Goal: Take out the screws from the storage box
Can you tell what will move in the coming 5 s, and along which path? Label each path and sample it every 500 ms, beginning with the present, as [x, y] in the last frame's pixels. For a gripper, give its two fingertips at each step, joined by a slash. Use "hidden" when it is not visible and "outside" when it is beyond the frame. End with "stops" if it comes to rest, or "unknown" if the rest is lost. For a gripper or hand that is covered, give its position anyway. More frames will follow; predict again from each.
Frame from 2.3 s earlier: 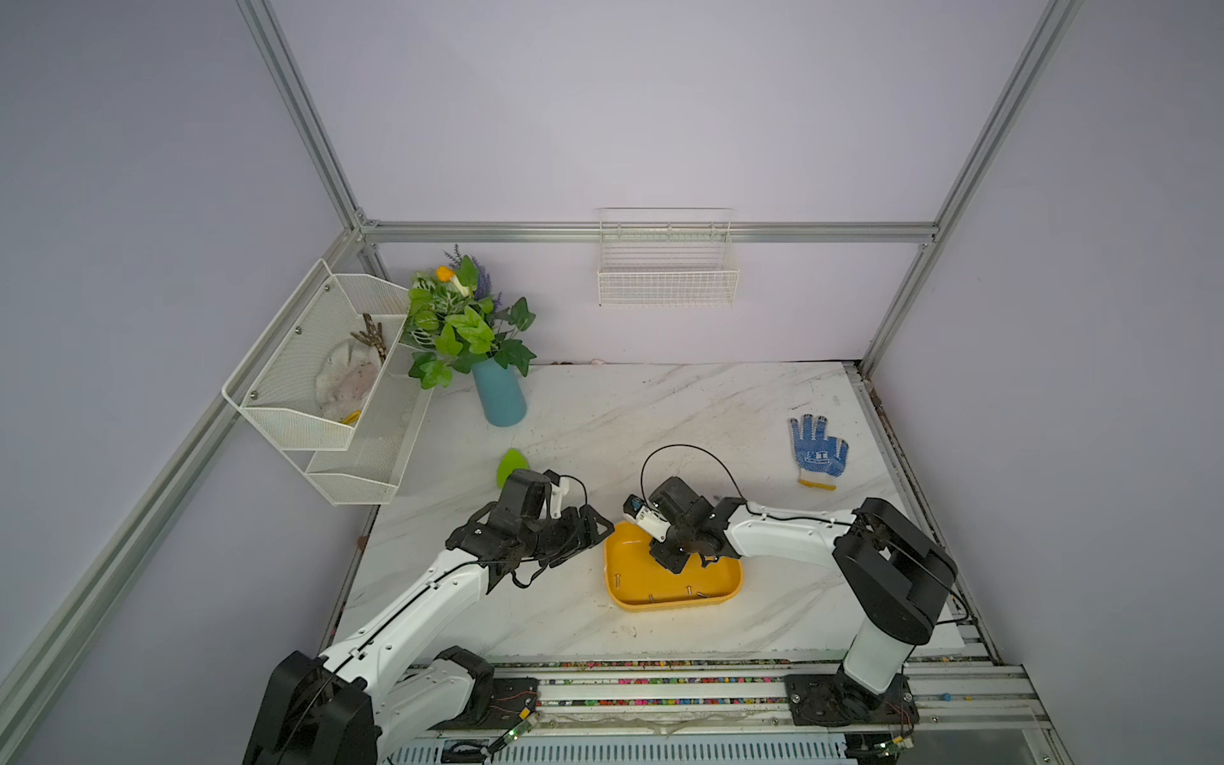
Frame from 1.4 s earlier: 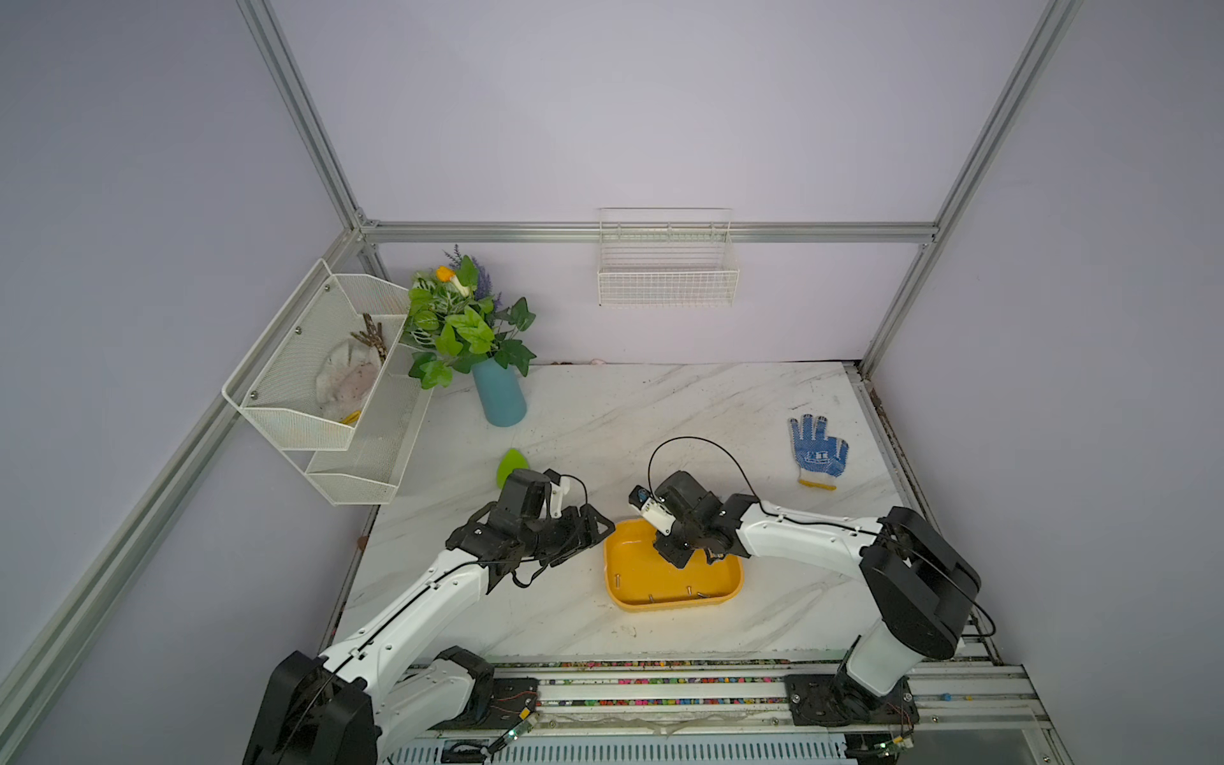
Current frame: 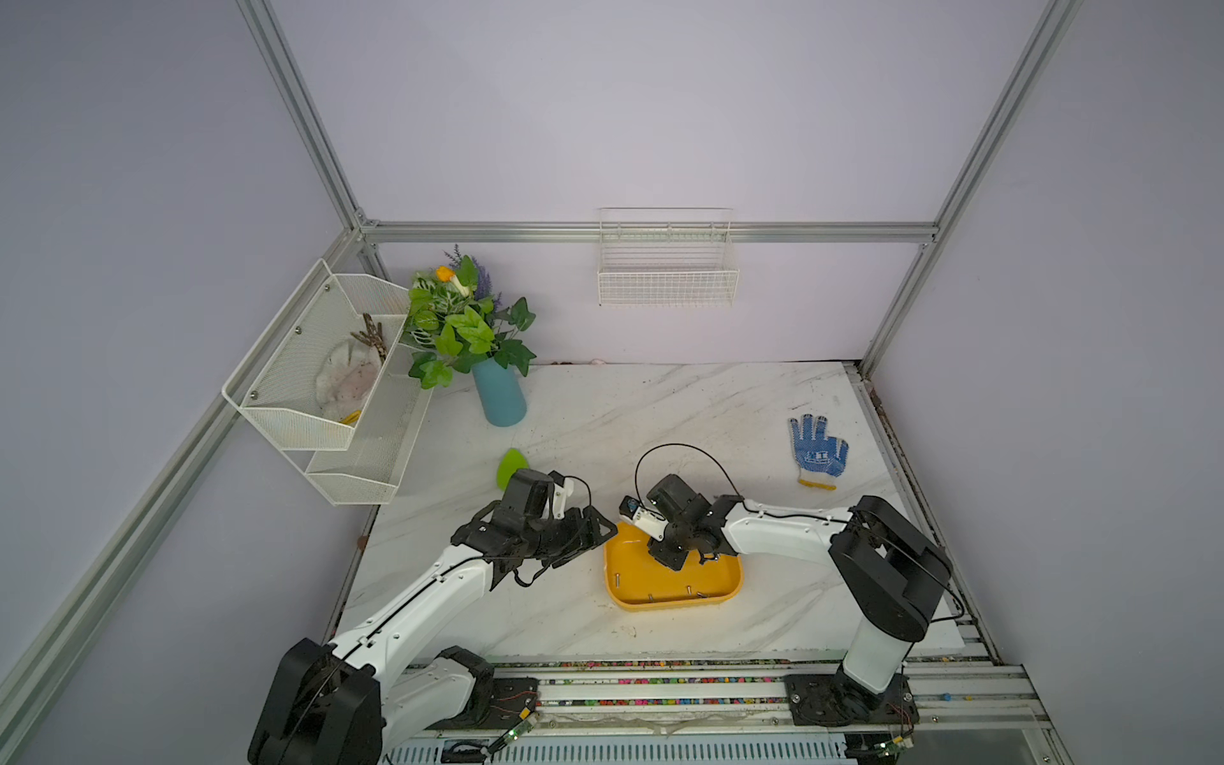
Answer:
robot's left gripper: [589, 545]/[616, 531] [590, 546]/[616, 531] [590, 545]/[616, 531] [594, 521]/[622, 514] [655, 513]/[675, 516] [661, 545]/[682, 551] [670, 539]/[690, 544] [665, 536]/[684, 542] stops
robot's right gripper: [652, 549]/[657, 539] [649, 545]/[651, 541] [652, 536]/[652, 535] [688, 486]/[688, 486] [713, 484]/[714, 483] [712, 488]/[713, 488] [714, 493]/[715, 493] [716, 485]/[717, 485] [718, 478]/[718, 478] stops

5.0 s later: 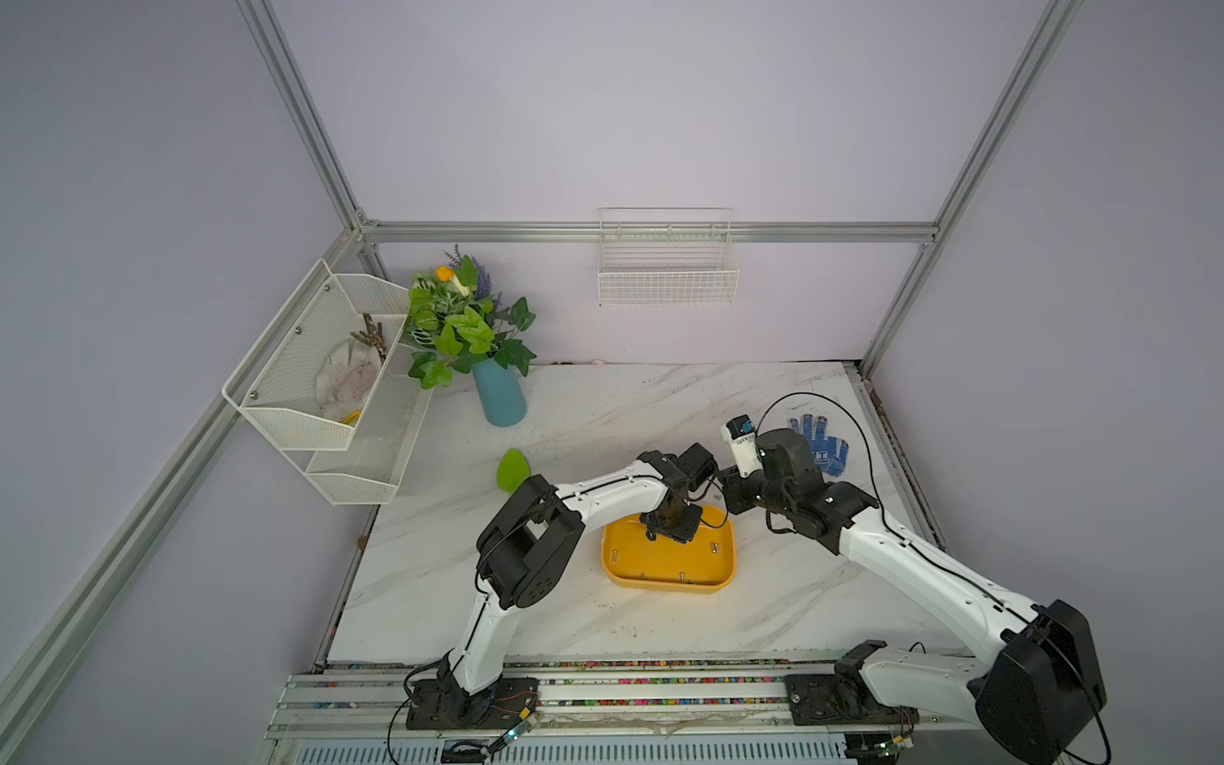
robot's left gripper: [669, 530]/[684, 535] [668, 533]/[680, 538] [677, 534]/[677, 534] [680, 533]/[680, 533] [665, 500]/[665, 500] [627, 478]/[627, 478] [619, 483]/[619, 483] [619, 489]/[619, 489] stops
robot's right gripper: [718, 476]/[719, 475] [719, 475]/[720, 474] [719, 475]/[720, 475] [722, 473]/[723, 472] [723, 475]/[724, 475] [716, 491]/[717, 490] [679, 529]/[683, 526] [670, 539]/[676, 533] [661, 542]/[670, 532] [654, 537]/[663, 527] [650, 531]/[659, 520]

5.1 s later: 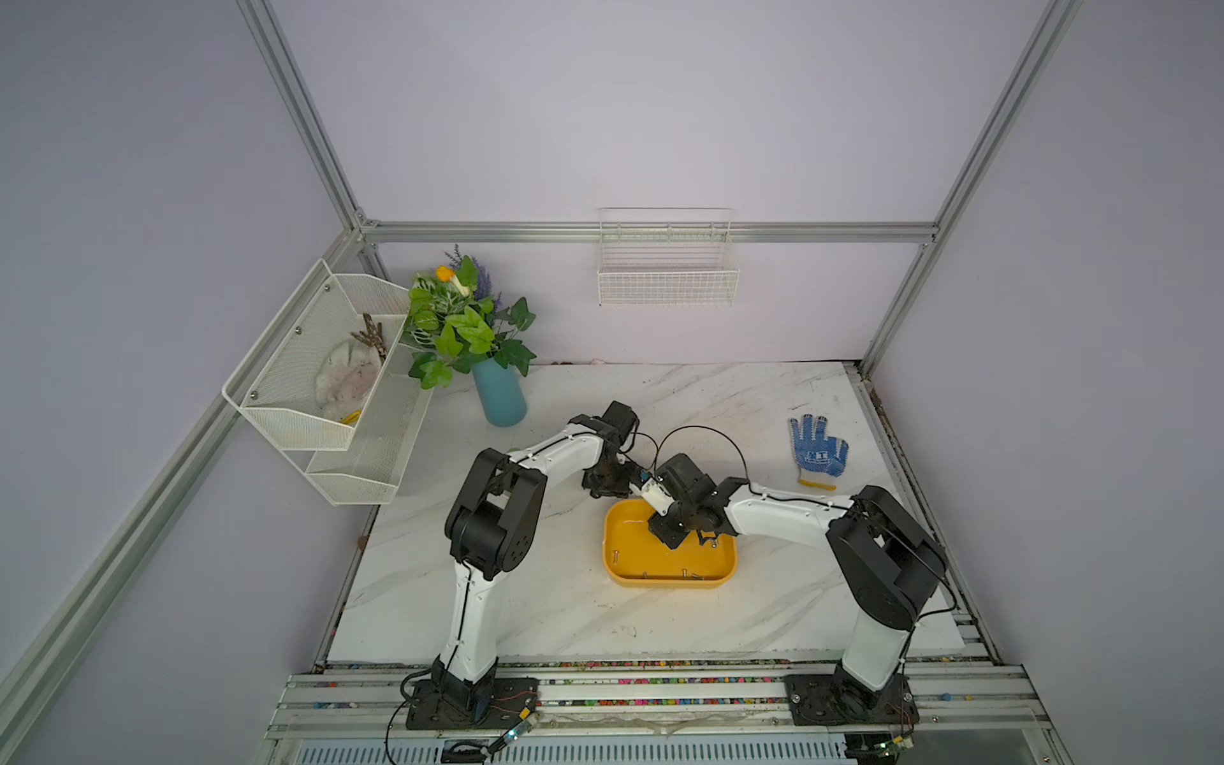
robot's left gripper: [613, 494]/[626, 495] [601, 490]/[622, 490] [590, 494]/[611, 491] stops

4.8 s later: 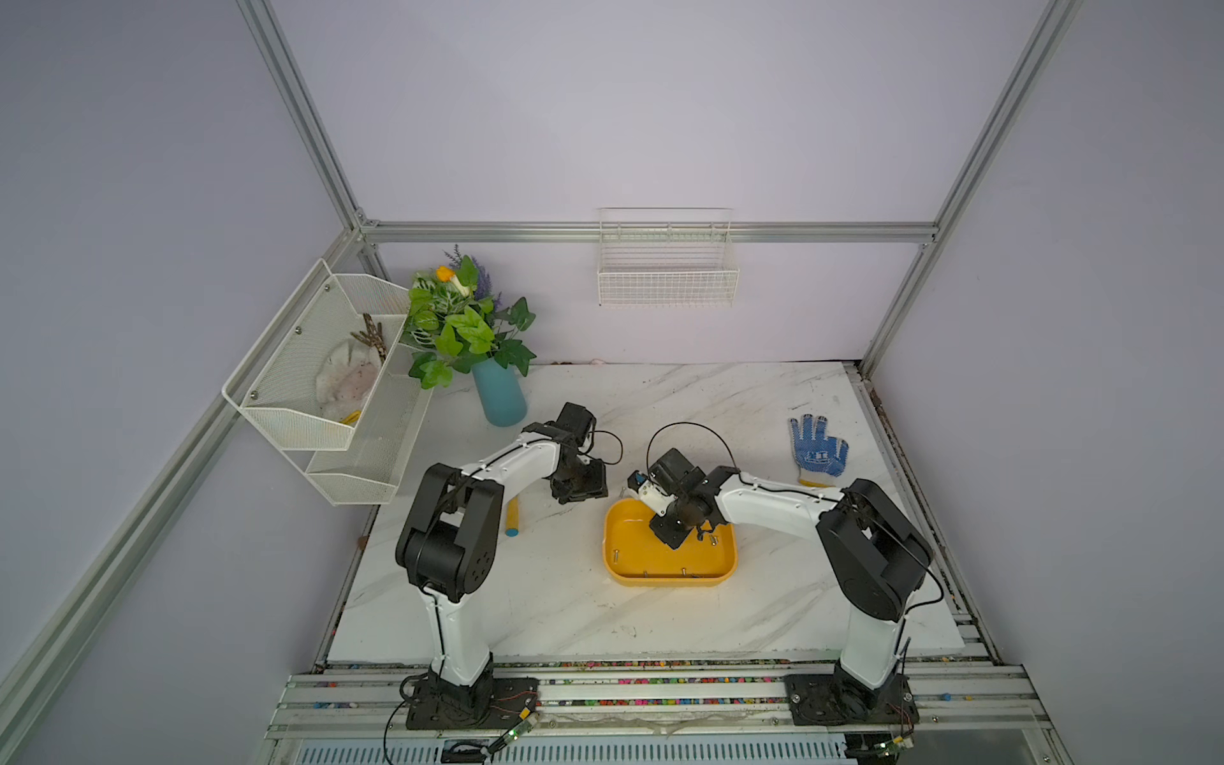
robot's right gripper: [656, 534]/[663, 526] [660, 533]/[666, 526] [655, 536]/[663, 526] [652, 537]/[660, 527] [651, 536]/[658, 527] [649, 532]/[654, 526] [650, 528]/[653, 524] [656, 529]/[659, 525] [666, 512]/[669, 509] [703, 477]/[706, 475] [712, 485]/[715, 483]

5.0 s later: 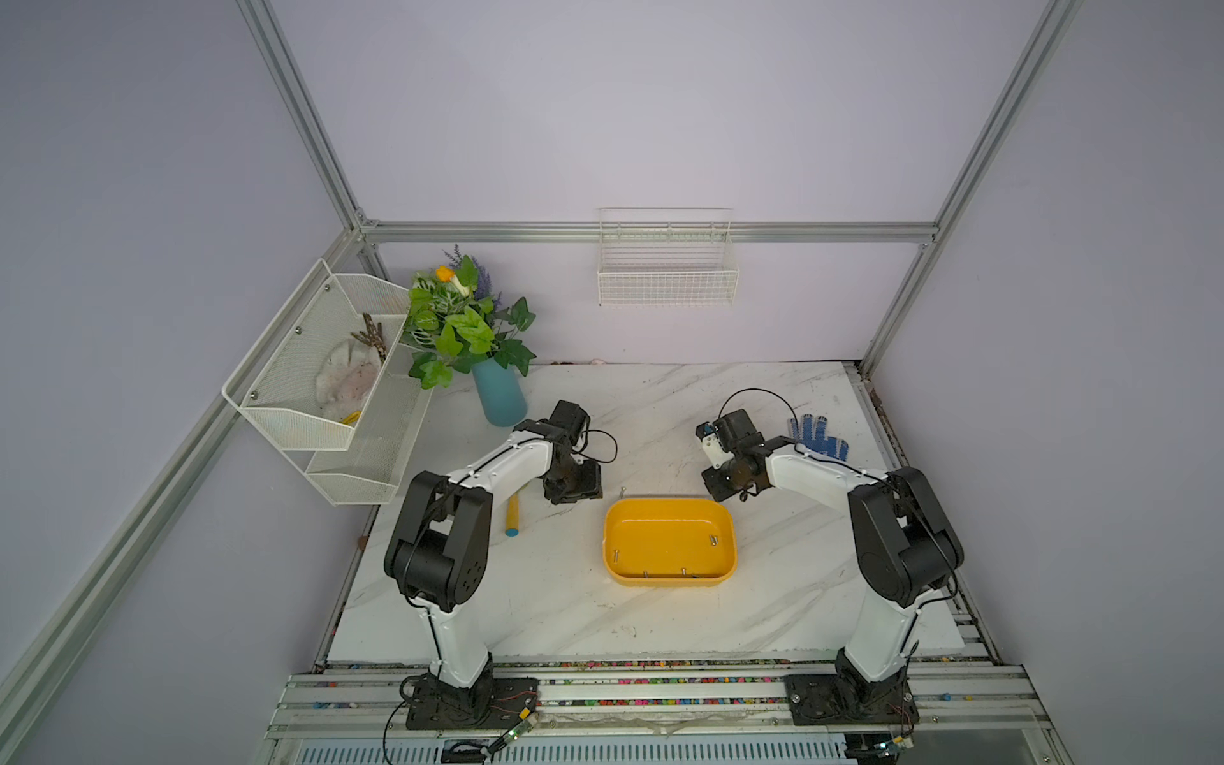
robot's left gripper: [577, 499]/[601, 495] [585, 476]/[609, 472] [658, 476]/[679, 476] [613, 478]/[636, 475] [618, 493]/[639, 490] [618, 526]/[634, 523] stops
robot's right gripper: [712, 485]/[715, 483] [710, 482]/[717, 479] [708, 502]/[717, 498] [711, 552]/[722, 547] [711, 553]/[724, 546] [715, 549]/[728, 542] [716, 552]/[734, 542] [713, 550]/[729, 542] [712, 550]/[724, 545] [697, 542]/[710, 537] [699, 543]/[705, 541]

